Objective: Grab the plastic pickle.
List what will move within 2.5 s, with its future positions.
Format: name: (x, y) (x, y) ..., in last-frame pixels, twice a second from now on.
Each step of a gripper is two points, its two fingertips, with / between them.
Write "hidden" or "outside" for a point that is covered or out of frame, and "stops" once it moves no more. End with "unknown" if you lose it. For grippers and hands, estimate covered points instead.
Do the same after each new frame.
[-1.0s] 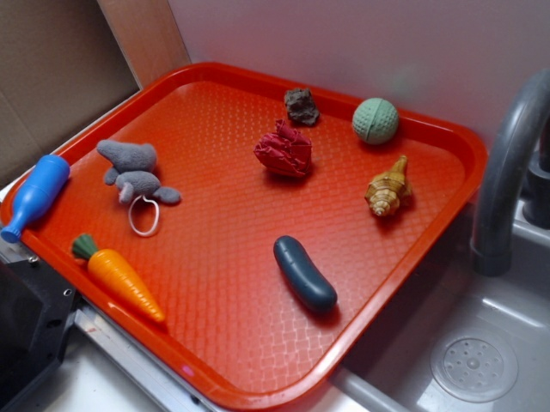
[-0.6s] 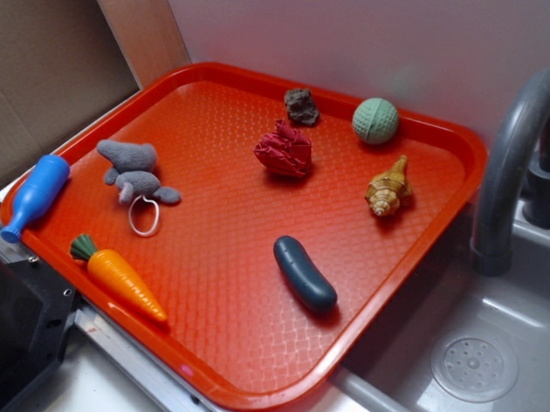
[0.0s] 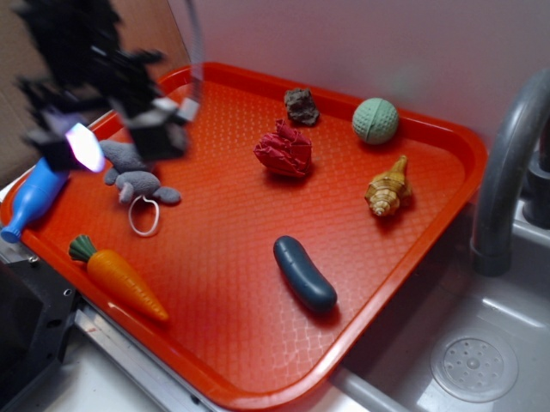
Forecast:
dark green plastic pickle: (304, 274) (304, 274) (294, 285) (236, 204) (178, 123) (132, 58)
robot's right gripper: (100, 161)/(171, 151) (223, 262)/(298, 251) (268, 292)/(348, 287) (296, 292)/(357, 301) (226, 194)/(262, 202) (99, 37)/(132, 36)

